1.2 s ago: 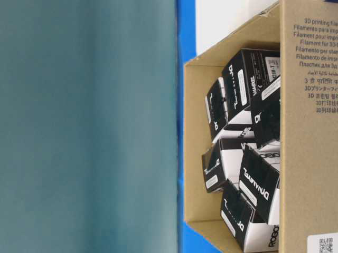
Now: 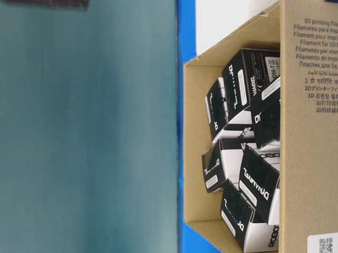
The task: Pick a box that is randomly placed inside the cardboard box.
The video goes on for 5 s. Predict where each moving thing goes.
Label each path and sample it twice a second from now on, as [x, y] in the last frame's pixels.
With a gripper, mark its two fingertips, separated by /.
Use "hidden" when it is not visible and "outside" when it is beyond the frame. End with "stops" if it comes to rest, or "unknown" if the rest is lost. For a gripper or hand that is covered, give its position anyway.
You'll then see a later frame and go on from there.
black and white Dynamixel box: [251, 85] [251, 85] [251, 85] [251, 85] [253, 85] [256, 83] [258, 81] [198, 84] [135, 61] [119, 22] [160, 7]
black robot gripper: outside outside [198, 76]/[196, 82] [232, 65]/[211, 89] [254, 60]/[223, 89] [273, 55]/[234, 88] [281, 57]/[240, 91] [213, 66]/[182, 95] [144, 46]/[123, 71] [119, 11]/[102, 33] outside

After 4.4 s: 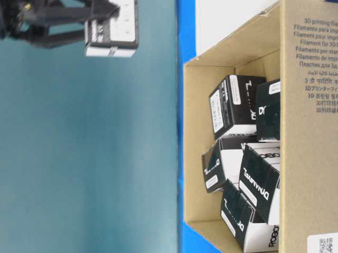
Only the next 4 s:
black and white Dynamixel box: [112, 25] [153, 9] [190, 5] [210, 13] [218, 15] [222, 17] stops
black robot gripper: [119, 11]/[102, 33] outside outside [222, 1]/[196, 17] [227, 2]/[200, 19] [227, 2]/[201, 20] outside outside outside

